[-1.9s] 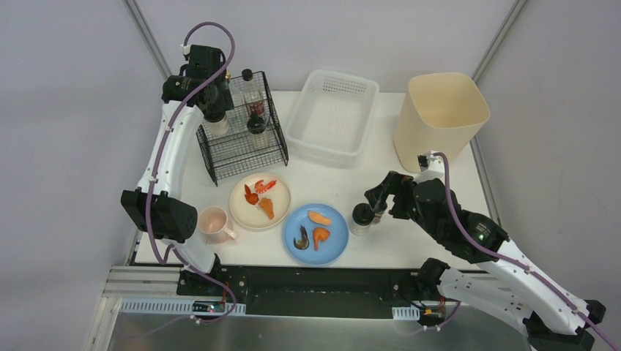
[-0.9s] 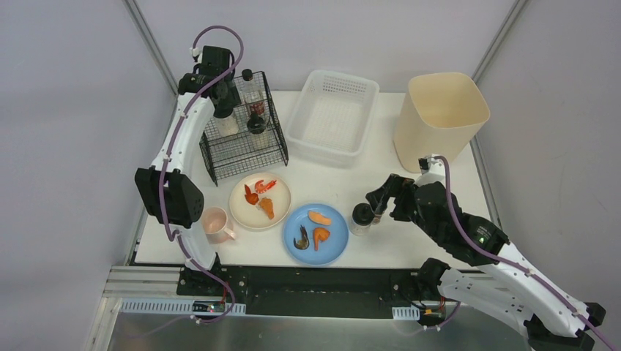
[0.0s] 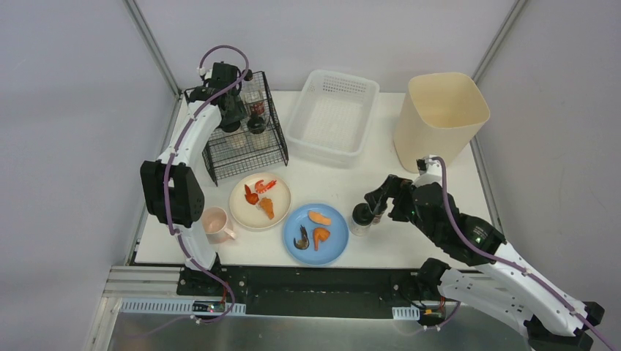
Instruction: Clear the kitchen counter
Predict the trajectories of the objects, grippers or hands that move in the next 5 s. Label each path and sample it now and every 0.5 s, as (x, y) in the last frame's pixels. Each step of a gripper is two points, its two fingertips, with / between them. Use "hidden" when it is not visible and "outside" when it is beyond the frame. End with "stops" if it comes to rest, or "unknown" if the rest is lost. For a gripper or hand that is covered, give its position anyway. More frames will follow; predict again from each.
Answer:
black-lidded jar of white spice: (362, 219) (362, 219) (362, 219) (362, 219) (362, 219) (362, 219) (362, 219) (362, 219) (362, 219) (360, 219) (347, 209)
robot's left gripper: (222, 124)/(239, 118) (227, 124)/(243, 119) (225, 126)/(241, 120) (224, 133)/(244, 126) (218, 132)/(241, 124) (223, 130)/(248, 121) (232, 148)/(261, 142) (231, 158)/(260, 152) (229, 166)/(259, 161) (226, 176)/(256, 172) (224, 181)/(254, 177)
robot's right gripper: (367, 195)/(393, 199) (368, 196)/(394, 199) (369, 196)/(395, 200) (370, 196)/(395, 200) (368, 197)/(394, 200) (358, 204)/(385, 206) (355, 211)/(382, 215) (351, 214)/(379, 219) (347, 212)/(376, 216) (352, 214)/(374, 216) (349, 209)/(369, 211)

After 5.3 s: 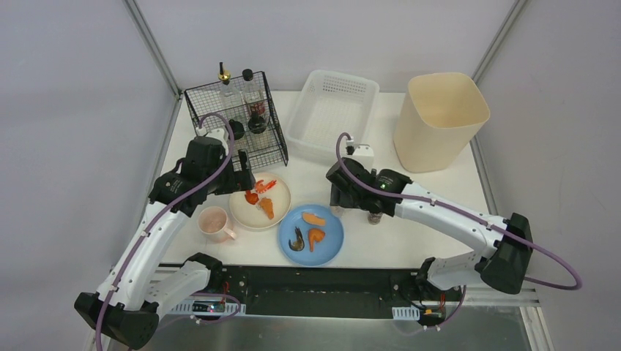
black-lidded jar of white spice: (339, 202) (308, 164) (276, 145) (268, 139) (265, 138) (262, 141) stops
robot's left gripper: (224, 183)/(254, 180) (206, 184)/(237, 176) (200, 185)/(230, 177) (204, 187)/(234, 178) (206, 185)/(236, 176) (208, 186)/(237, 176) (209, 185)/(238, 176) (222, 185)/(249, 178) (269, 190)/(295, 196) (319, 195)/(344, 204) (360, 197)/(385, 209)
robot's right gripper: (336, 196)/(356, 197) (304, 160)/(325, 159) (267, 140)/(287, 137) (262, 133)/(281, 131) (260, 135)/(278, 133) (259, 142)/(277, 140) (253, 144)/(276, 141) (266, 146)/(293, 141) (319, 160)/(349, 157) (380, 171)/(412, 175) (398, 181)/(427, 186)

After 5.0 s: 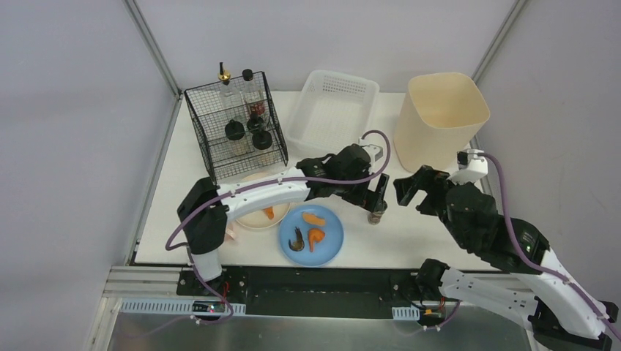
small pepper shaker: (376, 211) (376, 211) (377, 210) (377, 208) hidden hidden hidden (229, 145) (232, 149) (238, 157) (239, 158)
robot's left gripper: (358, 197)/(383, 208) (368, 202)/(392, 213) (372, 205)/(390, 214) (374, 204)/(384, 209) (355, 178)/(365, 183) (293, 140)/(305, 143) (239, 140)/(251, 139) (225, 143)/(237, 141) (225, 141)/(236, 138) (232, 152)/(242, 148) (229, 156)/(247, 148)
robot's right gripper: (396, 180)/(426, 185) (398, 187)/(426, 190) (397, 189)/(424, 191) (398, 190)/(425, 192) (396, 191)/(423, 193) (384, 190)/(411, 191) (371, 193)/(397, 194) (364, 195)/(389, 196) stops

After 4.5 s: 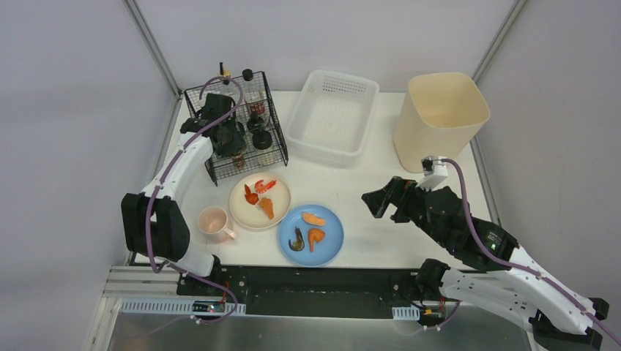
blue plate: (310, 235) (310, 235) (310, 235) (310, 235) (310, 235) (310, 235) (309, 234) (308, 233) (315, 222) (328, 175) (356, 124)
dark shrimp: (297, 239) (297, 239) (297, 239) (297, 239) (297, 239) (297, 239) (296, 239) (294, 238) (299, 227) (310, 179) (337, 126)
orange chicken wing: (315, 239) (315, 239) (315, 239) (315, 239) (315, 239) (315, 239) (314, 238) (313, 236) (319, 225) (332, 180) (359, 130)
pale orange salmon slice: (313, 219) (313, 219) (313, 219) (313, 219) (313, 219) (313, 219) (312, 219) (312, 218) (319, 206) (333, 163) (363, 115)
robot's left gripper: (232, 152)/(242, 148) (229, 156)/(248, 148) (229, 153)/(251, 143) (232, 164)/(255, 155) (237, 177)/(259, 170) (238, 181)/(261, 174) (240, 182)/(262, 177) (239, 183)/(261, 178) (237, 184)/(260, 179) (235, 178)/(260, 174) (241, 186)/(265, 183)
robot's right gripper: (363, 195)/(388, 196) (363, 195)/(388, 196) (355, 199)/(380, 199) (340, 206)/(366, 204) (339, 224)/(365, 225) (334, 235)/(354, 239) (331, 237)/(338, 239) (335, 239)/(335, 239) (345, 232)/(345, 232) (357, 183)/(357, 183) (385, 142)/(385, 142)

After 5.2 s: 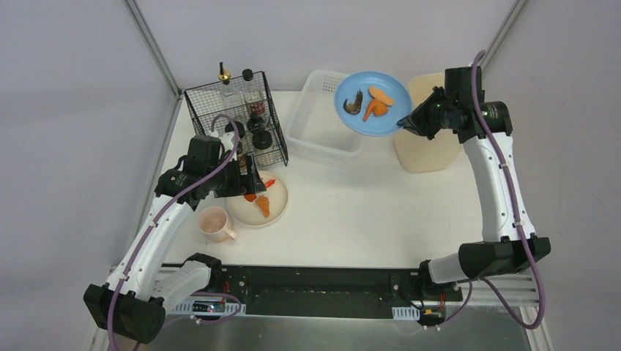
blue plate: (373, 103) (419, 85) (455, 81) (474, 92) (481, 77) (488, 61) (473, 46) (446, 31) (409, 27) (393, 46) (397, 79)
dark shrimp: (353, 104) (400, 83) (436, 80) (453, 95) hidden hidden hidden hidden hidden hidden hidden
orange chicken wing: (376, 110) (419, 91) (451, 87) (464, 101) hidden hidden hidden hidden hidden hidden hidden
pale orange salmon slice: (381, 96) (429, 80) (464, 77) (476, 89) hidden hidden hidden hidden hidden hidden hidden
robot's right gripper: (401, 124)/(401, 124) (441, 103)/(441, 103) (485, 104)/(485, 104) (501, 112)/(501, 112) (484, 107)/(484, 107) (504, 85)/(504, 85) (502, 64)/(502, 64) (461, 49)/(461, 49) (435, 34)/(435, 34) (417, 57)/(417, 57) (413, 79)/(413, 79)

